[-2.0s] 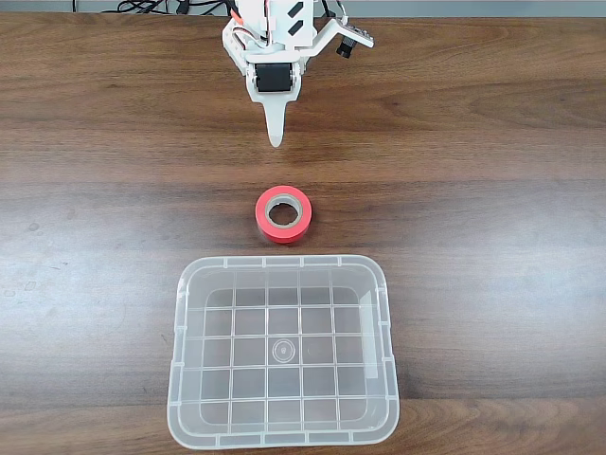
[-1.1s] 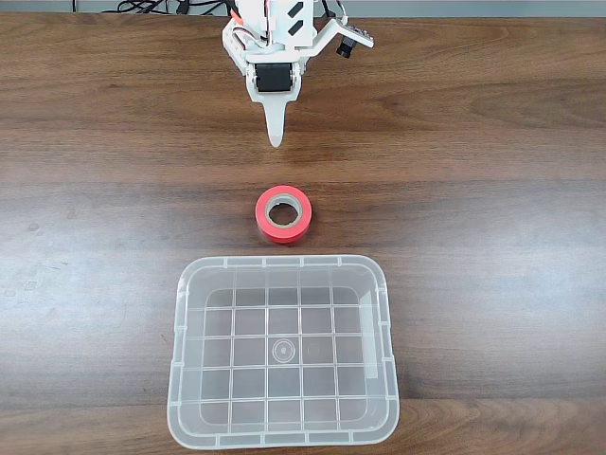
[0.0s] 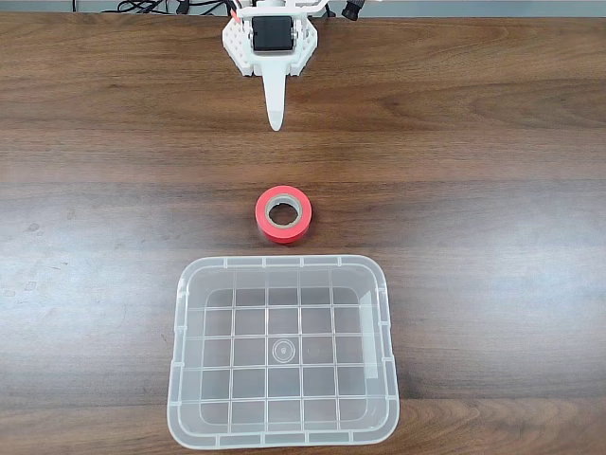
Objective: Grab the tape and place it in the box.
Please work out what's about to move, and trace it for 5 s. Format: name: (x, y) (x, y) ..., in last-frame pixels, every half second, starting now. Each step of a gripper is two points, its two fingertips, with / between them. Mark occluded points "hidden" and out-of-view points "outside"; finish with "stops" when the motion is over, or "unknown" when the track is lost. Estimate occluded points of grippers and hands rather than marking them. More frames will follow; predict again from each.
red tape roll: (283, 213) (283, 213) (283, 213) (283, 213) (283, 213) (283, 212) (281, 208) (280, 205) (280, 190) (281, 166) (283, 196)
gripper: (276, 131)/(276, 131) (276, 118)/(276, 118) (277, 159)/(277, 159) (277, 189)/(277, 189) (277, 193)/(281, 214) (276, 181)/(280, 204) (276, 187)/(278, 196) (276, 187)/(277, 193) (276, 171)/(277, 177) (276, 155)/(277, 161) (278, 160)/(279, 164)

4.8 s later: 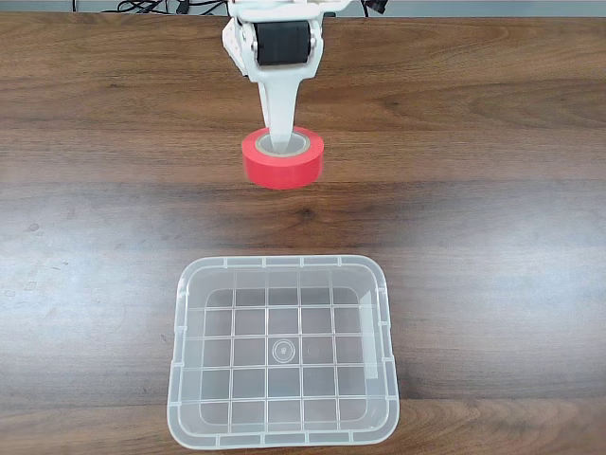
red tape roll: (282, 157) (285, 253) (286, 329) (290, 361) stops
gripper: (276, 147)/(278, 151) (281, 224)/(282, 230) (284, 310)/(285, 318) (284, 321)/(287, 341) (284, 321)/(287, 346) (283, 271)/(283, 271) (279, 152)/(279, 152) (274, 91)/(274, 91) (274, 138)/(274, 138) (275, 146)/(275, 146) (275, 146)/(275, 146)

